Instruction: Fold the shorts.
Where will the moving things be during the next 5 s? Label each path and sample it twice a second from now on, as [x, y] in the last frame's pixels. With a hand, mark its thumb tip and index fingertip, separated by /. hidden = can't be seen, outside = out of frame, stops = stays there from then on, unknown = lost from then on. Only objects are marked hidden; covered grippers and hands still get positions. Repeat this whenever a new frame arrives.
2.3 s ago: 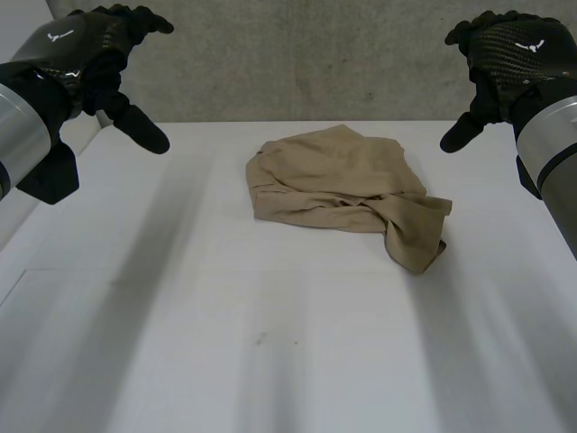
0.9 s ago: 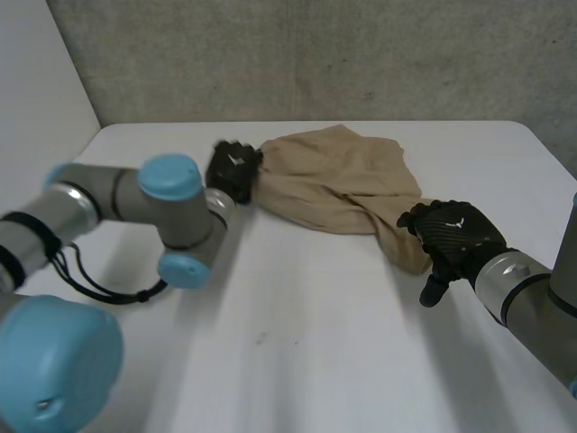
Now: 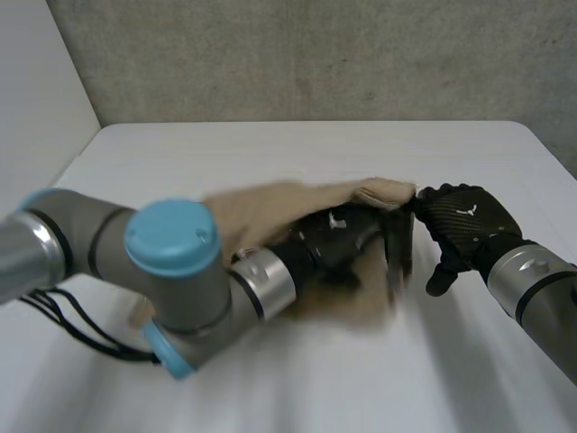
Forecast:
khaki shorts: [290, 254] [287, 272] [294, 286] [297, 289] [281, 235] [265, 203] [263, 275] [264, 285] [257, 233] [248, 142] [272, 205]
left robot hand: [355, 283]/[399, 220] [325, 254]/[380, 158] [212, 265]/[246, 180] [196, 295]/[211, 258] [148, 165]/[160, 147] [117, 55]/[128, 44] [175, 163]/[181, 123] [164, 286]/[179, 211] [117, 288]/[140, 229] [59, 46]/[68, 27] [134, 65]/[141, 35]
right robot hand: [432, 291]/[410, 204] [441, 245]/[418, 159] [412, 280]/[375, 192] [405, 363]/[365, 280] [440, 216]/[420, 159] [451, 82]/[447, 50] [382, 214]/[357, 166] [374, 302]/[341, 237] [382, 258]/[359, 213] [425, 97]/[410, 60] [399, 101]/[388, 64]

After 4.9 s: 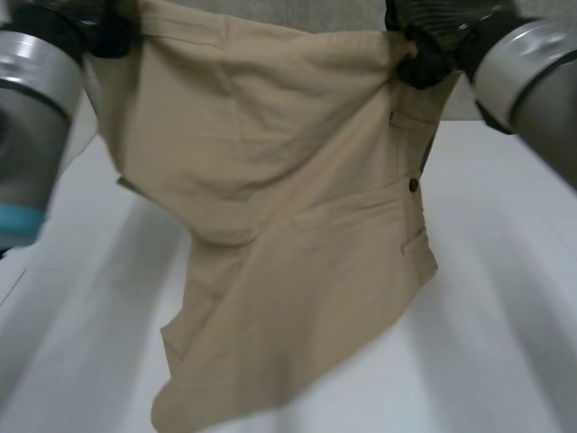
khaki shorts: [268, 197] [287, 239] [287, 239] [290, 233] [292, 221] [296, 168] [295, 69] [294, 171] [304, 263] [264, 153] [207, 142]
left robot hand: [122, 44]/[129, 27] [185, 151]/[189, 67] [233, 393]/[252, 323] [220, 341]/[234, 294] [182, 266]/[192, 237] [144, 127]/[152, 108] [133, 6]/[142, 1] [160, 206]/[172, 180] [167, 327]/[189, 287] [135, 115]/[151, 101] [157, 89]/[169, 64]
right robot hand: [403, 72]/[396, 41] [384, 218]/[355, 155] [421, 270]/[386, 227] [417, 264]/[389, 235] [433, 232]/[413, 212] [451, 137]/[437, 114] [440, 35]/[430, 9] [414, 198]/[395, 172] [436, 319]/[403, 286] [469, 113]/[445, 101] [431, 119]/[413, 78]

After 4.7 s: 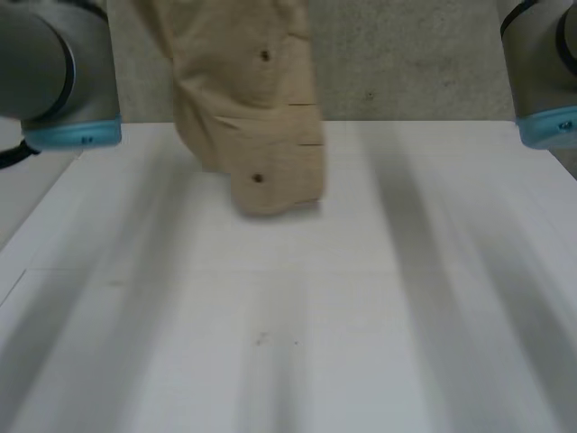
khaki shorts: [243, 90] [182, 176] [158, 239] [158, 246] [176, 241] [235, 216] [277, 214] [292, 248] [307, 282] [302, 254] [291, 211]
left robot hand: [119, 0]/[131, 0] [182, 149]/[195, 106] [179, 173]/[193, 135] [181, 168]/[196, 133] [176, 154]/[188, 124] [180, 128]/[192, 102] [182, 153]/[194, 126] [179, 252]/[195, 220] [176, 352]/[196, 314] [177, 324]/[194, 289] [180, 265]/[191, 233]
right robot hand: [482, 0]/[464, 0] [398, 198]/[380, 130] [317, 272]/[292, 196] [281, 245]/[259, 190] [285, 187]/[263, 155] [339, 138]/[318, 109] [378, 147]/[357, 120] [393, 242]/[370, 216] [409, 338]/[383, 313] [398, 311]/[374, 285] [381, 254]/[360, 226]

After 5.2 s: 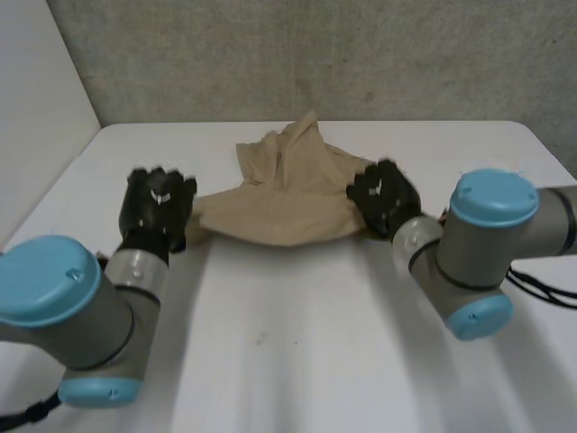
khaki shorts: [287, 194] [293, 281] [288, 309] [288, 309] [287, 309] [285, 309] [286, 307] [287, 305] [290, 298] [312, 314] [318, 307]
left robot hand: [181, 242]/[190, 211] [134, 380]/[155, 342] [191, 241]/[228, 161] [237, 233]/[269, 184] [229, 238]/[254, 203] [207, 246]/[225, 220] [189, 310]/[213, 272] [174, 413]/[213, 345] [179, 418]/[206, 373] [173, 398]/[196, 369] [187, 300]/[204, 275]
right robot hand: [374, 231]/[354, 202] [416, 354]/[384, 328] [405, 364]/[380, 336] [401, 371]/[373, 342] [400, 372]/[372, 342] [400, 372]/[372, 341] [403, 363]/[377, 332] [407, 348]/[385, 318] [411, 331]/[395, 303] [436, 392]/[409, 370] [458, 370]/[425, 338]

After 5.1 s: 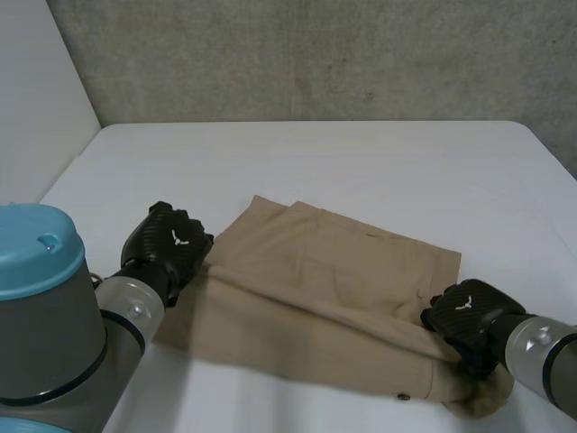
khaki shorts: [318, 304] [320, 308] [320, 309] [316, 306] [314, 305] [312, 306] [303, 296] [275, 227] [270, 102] [270, 230] [274, 239]
left robot hand: [191, 277]/[206, 253] [180, 283]/[201, 252] [180, 282]/[204, 250] [197, 273]/[217, 244] [212, 268]/[229, 242] [212, 271]/[229, 243] [199, 260]/[216, 231] [157, 191]/[170, 160] [153, 64]/[161, 42] [188, 243]/[200, 212] [186, 261]/[198, 231]
right robot hand: [462, 361]/[428, 326] [477, 385]/[439, 342] [484, 398]/[441, 344] [478, 393]/[429, 325] [473, 398]/[418, 322] [463, 400]/[418, 341] [452, 348]/[423, 311] [446, 195]/[426, 167] [419, 69]/[408, 43] [382, 252]/[363, 221] [383, 282]/[362, 250]

